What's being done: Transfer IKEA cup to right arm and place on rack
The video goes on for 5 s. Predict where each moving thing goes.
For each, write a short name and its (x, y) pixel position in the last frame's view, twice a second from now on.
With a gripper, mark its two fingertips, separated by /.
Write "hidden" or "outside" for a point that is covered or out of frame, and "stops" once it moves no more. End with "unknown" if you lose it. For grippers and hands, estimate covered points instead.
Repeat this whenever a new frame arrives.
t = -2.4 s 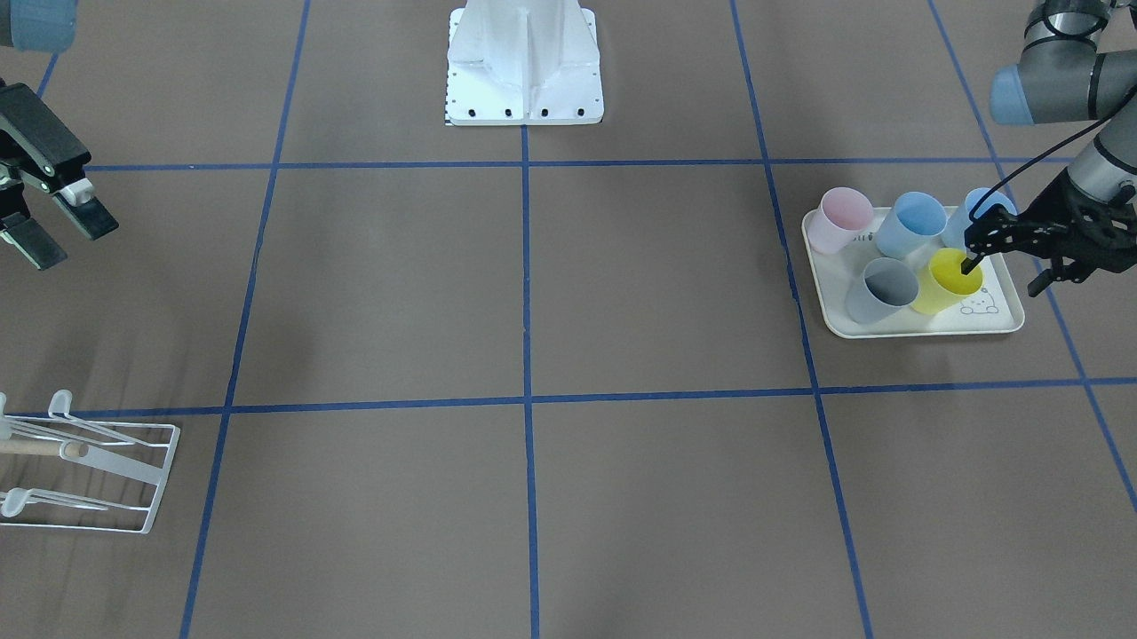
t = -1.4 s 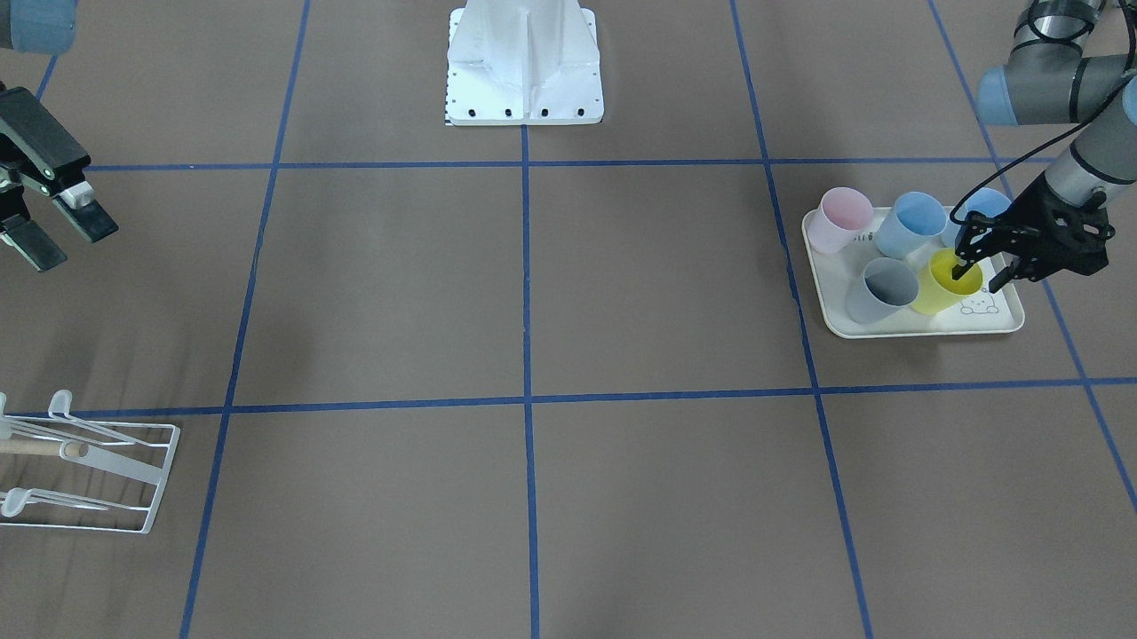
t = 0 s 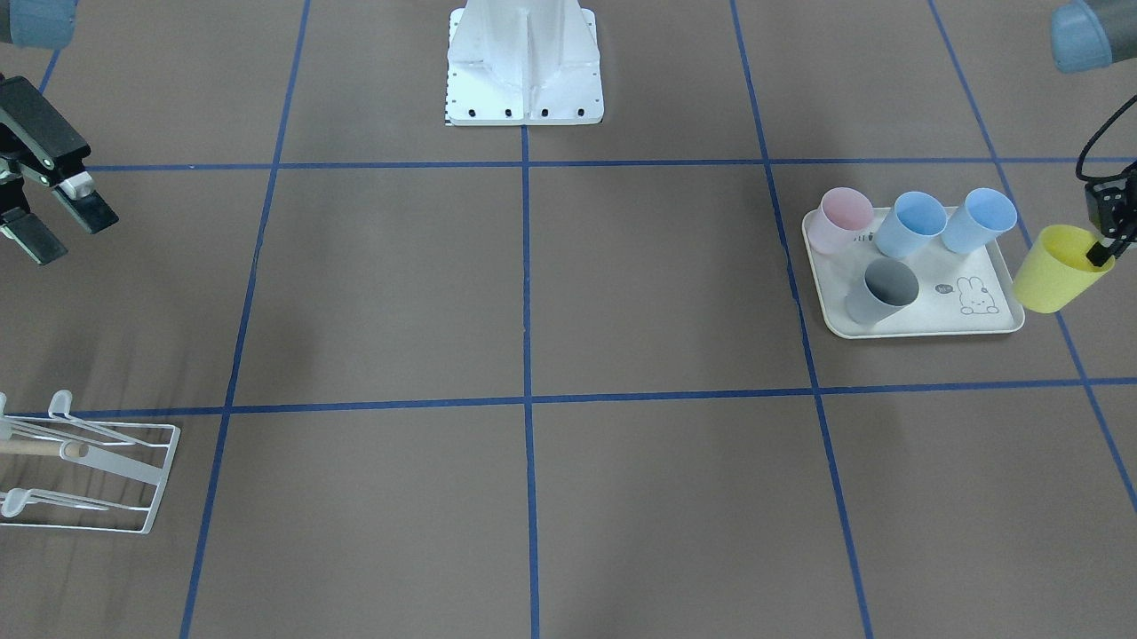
yellow cup: (1059, 270) (968, 277) (877, 284) (741, 242) (636, 207) (615, 214) (595, 222) (573, 225) (551, 218) (531, 211) (517, 202)
robot's left gripper: (1096, 263)/(1094, 263) (1079, 285)/(1078, 285) (935, 282)/(934, 282) (737, 245)/(737, 245) (636, 195)/(636, 194) (556, 164)/(556, 163) (564, 201)/(565, 200) (584, 229)/(585, 229) (557, 220)/(558, 219) (541, 212)/(541, 212) (527, 203)/(528, 202)
robot's right gripper: (110, 229)/(62, 258) (110, 229)/(65, 257) (135, 224)/(96, 254) (179, 223)/(157, 260) (221, 193)/(222, 240) (306, 174)/(310, 225) (415, 166)/(409, 215) (473, 162)/(463, 210) (482, 176)/(470, 221) stops

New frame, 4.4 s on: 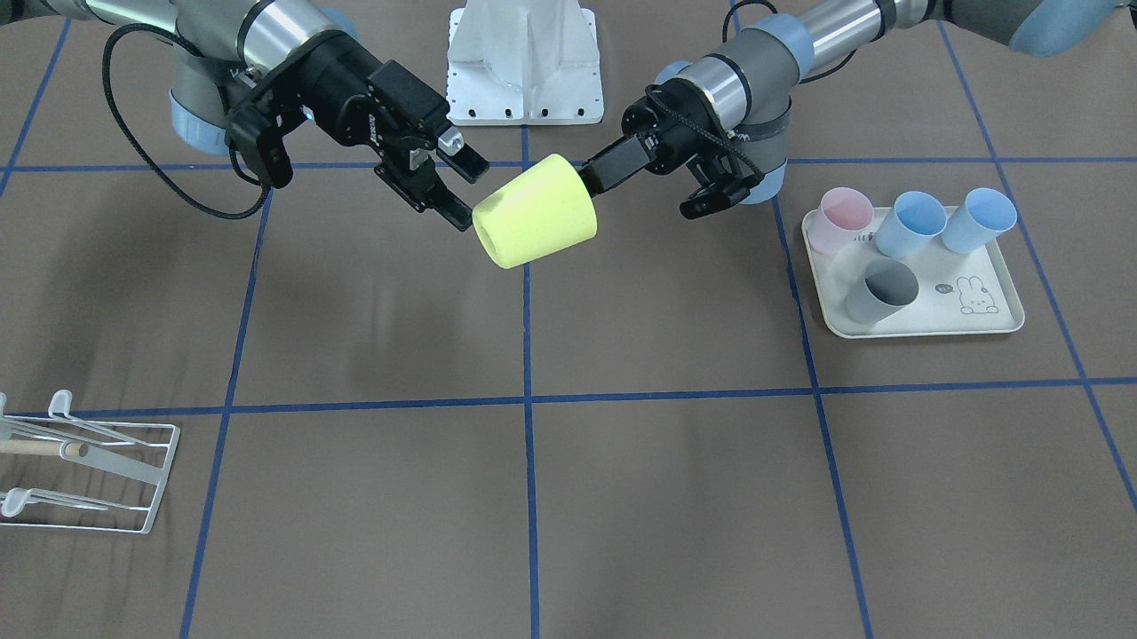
yellow cup: (535, 213) (521, 205) (508, 196) (498, 190) (493, 188) (491, 187) (488, 187) (465, 197) (380, 238) (320, 266) hidden
robot's left gripper: (543, 214)/(544, 213) (532, 206)/(532, 205) (518, 198)/(519, 198) (506, 192)/(507, 191) (503, 189)/(504, 189) (499, 186)/(500, 186) (497, 184)/(497, 183) (488, 176)/(506, 164) (497, 178)/(525, 153) (505, 191)/(524, 155) (509, 215)/(506, 171)
robot's right gripper: (482, 177)/(471, 222) (488, 181)/(476, 226) (488, 183)/(477, 227) (489, 183)/(478, 227) (488, 184)/(477, 228) (488, 187)/(477, 230) (491, 199)/(480, 234) (486, 211)/(476, 241) (420, 233)/(414, 269) (272, 313)/(252, 347) (12, 420)/outside

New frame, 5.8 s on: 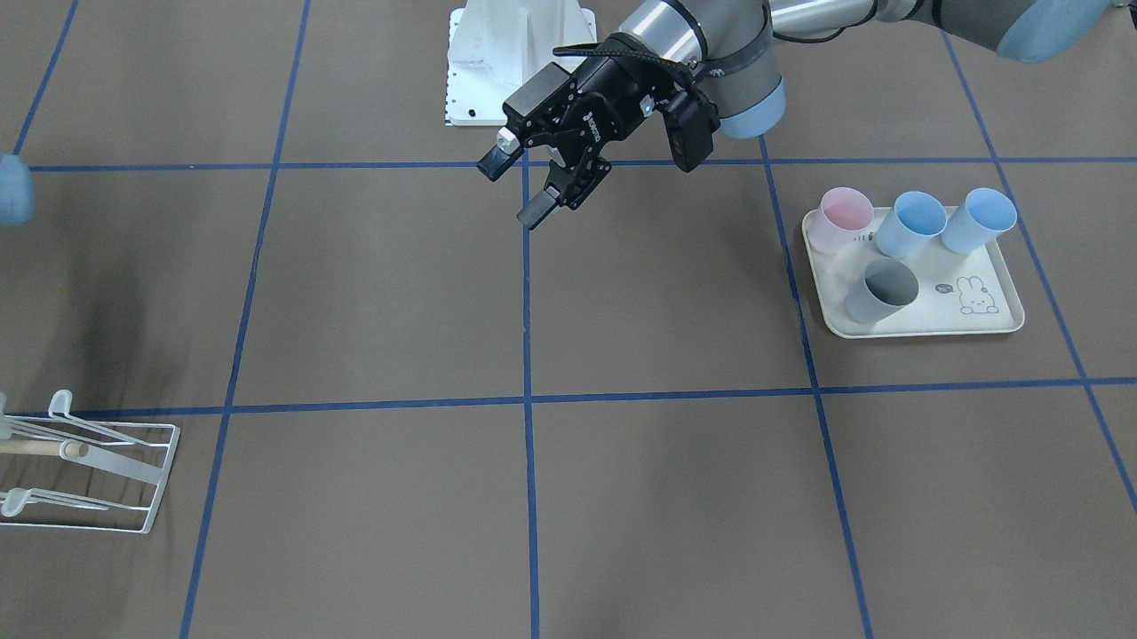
robot's left gripper: (522, 224)/(487, 178) (524, 225)/(488, 179) (524, 224)/(488, 178) (523, 224)/(487, 178) (523, 223)/(487, 177) (523, 214)/(487, 165) (568, 207)/(520, 158) (739, 227)/(674, 193) (898, 239)/(829, 216) (1020, 228)/(946, 205) (1056, 234)/(985, 212)
robot's right gripper: outside outside outside outside outside outside outside outside (138, 319)/(83, 349) (272, 273)/(220, 308) (327, 262)/(275, 297)

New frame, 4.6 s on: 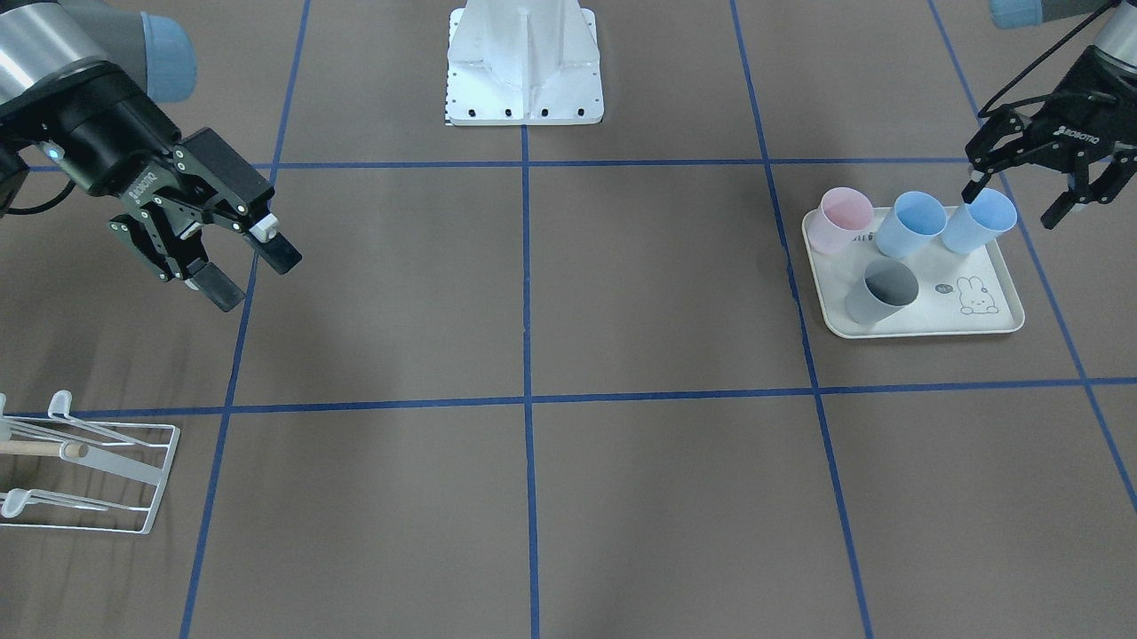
light blue cup: (977, 220) (977, 220) (977, 220) (977, 220) (977, 220) (976, 221) (974, 221) (972, 221) (970, 220) (1005, 244) (1047, 272)
robot's left gripper: (1040, 225)/(966, 202) (1062, 238)/(992, 215) (1078, 238)/(1012, 213) (1079, 238)/(1016, 215) (1076, 239)/(1014, 217) (1058, 239)/(999, 216) (1040, 239)/(997, 222) (1018, 235)/(996, 225) (1003, 228)/(996, 225) (1036, 219)/(1035, 219) (1102, 263)/(1101, 263)
robot's right gripper: (293, 267)/(241, 303) (337, 261)/(284, 296) (355, 258)/(302, 292) (363, 255)/(310, 289) stops

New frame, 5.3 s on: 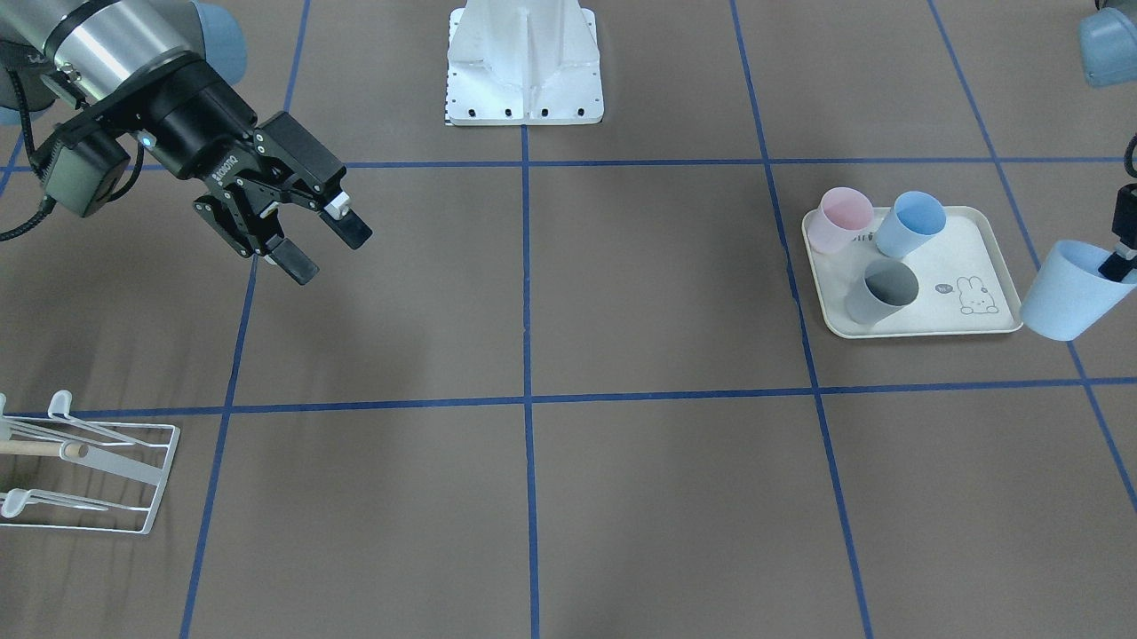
light blue cup: (1075, 291) (963, 278) (851, 264) (733, 241) (642, 213) (615, 199) (588, 185) (561, 180) (544, 174) (528, 167) (524, 172)
robot's left gripper: (1110, 278)/(1108, 278) (1068, 263)/(1067, 263) (916, 260)/(916, 260) (714, 237)/(715, 237) (622, 204)/(623, 204) (578, 190)/(579, 190) (581, 181)/(583, 181) (559, 176)/(560, 176) (546, 171)/(546, 170) (530, 164)/(530, 163) (523, 169)/(524, 169)
robot's right gripper: (365, 242)/(316, 276) (368, 231)/(324, 267) (442, 213)/(403, 250) (518, 173)/(489, 219) (532, 159)/(507, 208) (535, 142)/(516, 195) (531, 141)/(516, 196) (530, 152)/(514, 204) (530, 160)/(514, 210) stops

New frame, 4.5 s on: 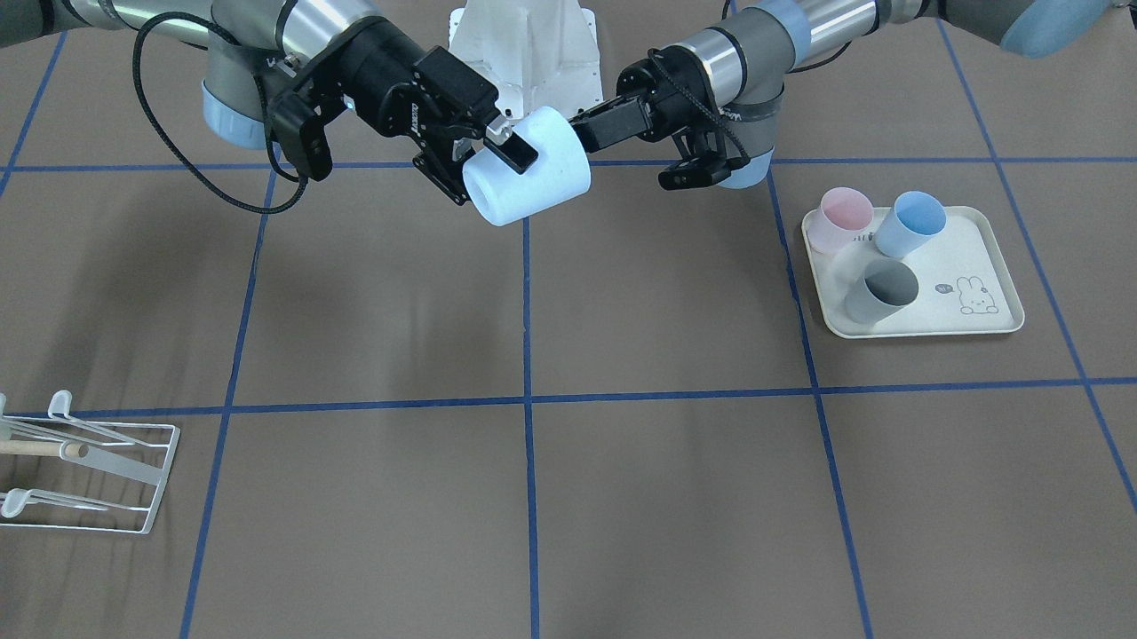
light blue cup: (528, 167) (523, 172) (534, 174) (524, 186) (490, 206) (383, 250) (206, 317) (29, 384) (10, 377) (0, 373) (0, 379)
robot's left gripper: (530, 164)/(531, 163) (523, 169)/(524, 169) (523, 172)/(527, 171) (520, 172)/(554, 161) (523, 172)/(560, 160) (524, 177)/(555, 155) (522, 198)/(523, 154) (527, 218)/(508, 171) (532, 227)/(500, 181) stops
robot's right gripper: (530, 166)/(514, 214) (530, 166)/(513, 214) (531, 178)/(517, 218) (533, 192)/(520, 224) (502, 208)/(492, 242) (404, 261)/(396, 298) (229, 358)/(197, 381) (3, 401)/outside outside outside outside

